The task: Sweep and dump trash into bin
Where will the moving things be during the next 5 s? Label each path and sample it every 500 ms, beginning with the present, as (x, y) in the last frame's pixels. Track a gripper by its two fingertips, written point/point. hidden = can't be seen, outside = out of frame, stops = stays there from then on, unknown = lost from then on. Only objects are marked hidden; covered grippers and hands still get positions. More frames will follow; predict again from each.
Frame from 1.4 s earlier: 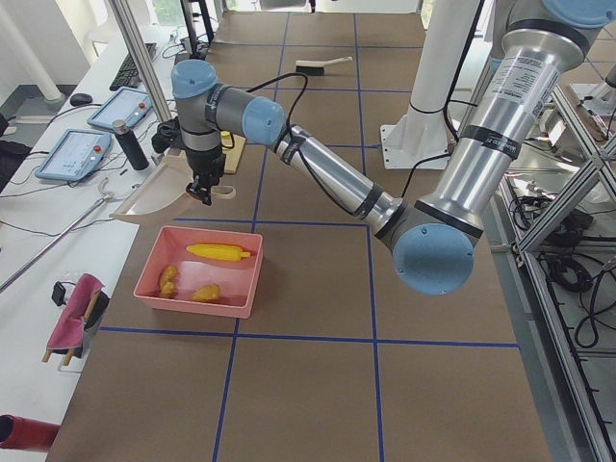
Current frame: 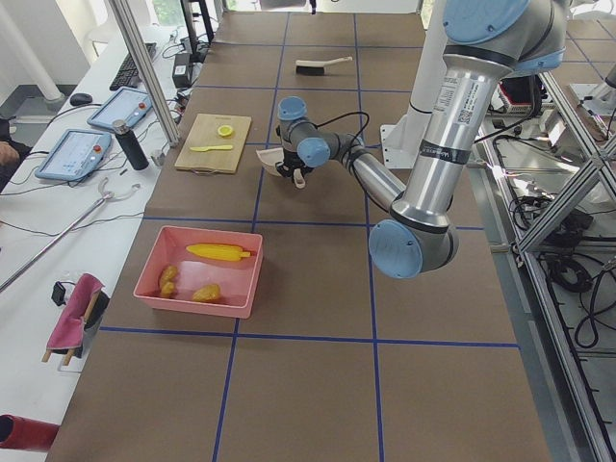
beige dustpan: (280, 163) (291, 162) (301, 162) (309, 162) stops
robot's left gripper: (297, 180)/(298, 180) (310, 178)/(310, 178) (312, 180)/(312, 180) (310, 181)/(313, 181) (291, 171)/(314, 170) (262, 166)/(285, 156) (237, 188)/(253, 170) (247, 246)/(252, 219) (271, 299)/(270, 270) (265, 330)/(265, 297) (248, 334)/(251, 300)

